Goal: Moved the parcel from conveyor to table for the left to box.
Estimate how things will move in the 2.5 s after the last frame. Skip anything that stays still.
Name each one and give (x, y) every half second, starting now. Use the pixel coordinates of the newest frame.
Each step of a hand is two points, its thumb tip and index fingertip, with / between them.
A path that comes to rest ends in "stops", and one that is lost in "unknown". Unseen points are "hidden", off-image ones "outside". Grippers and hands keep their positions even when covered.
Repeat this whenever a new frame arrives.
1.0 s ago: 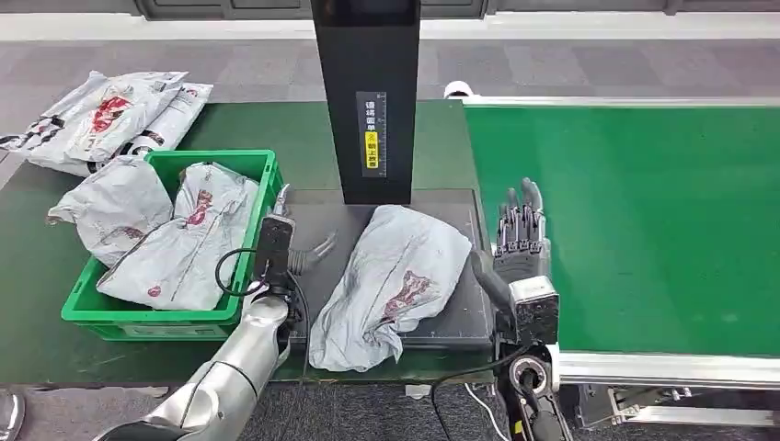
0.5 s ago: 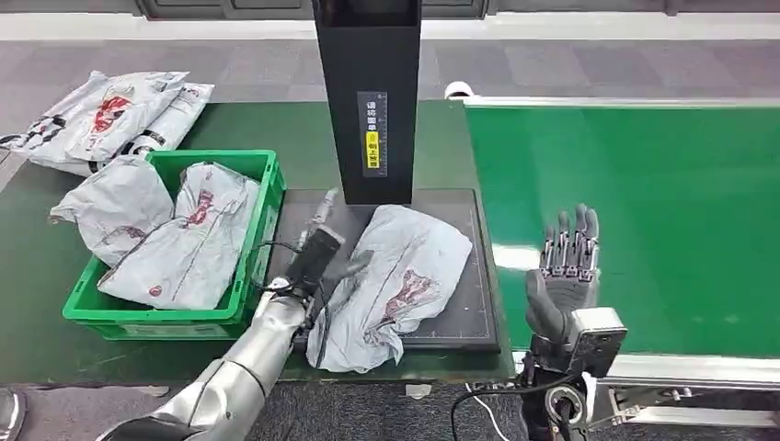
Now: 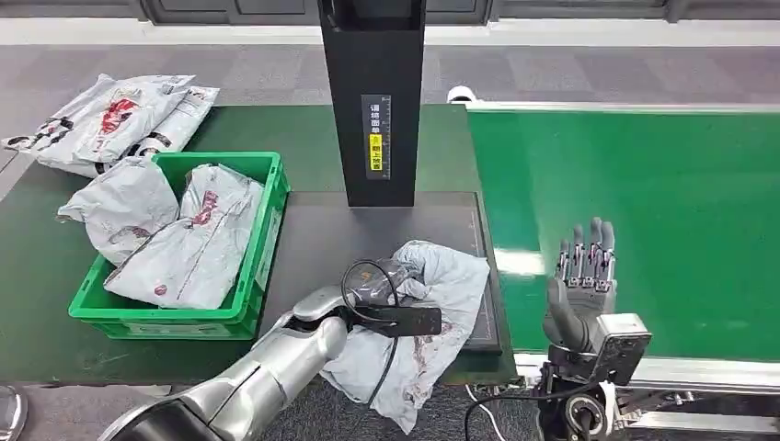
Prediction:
white plastic parcel with red print: (411, 329) (401, 313) (336, 258) (270, 202) (256, 206) (255, 225)
left robot hand: (416, 296)/(414, 268) (408, 273)/(408, 246) (328, 209)/(321, 182) (248, 144)/(233, 118) (226, 134)/(210, 105) (220, 138)/(204, 106)
right robot hand: (555, 280)/(608, 223) (558, 298)/(609, 241) (592, 300)/(649, 253) (626, 302)/(688, 264) (634, 304)/(697, 269) (635, 306)/(699, 272)

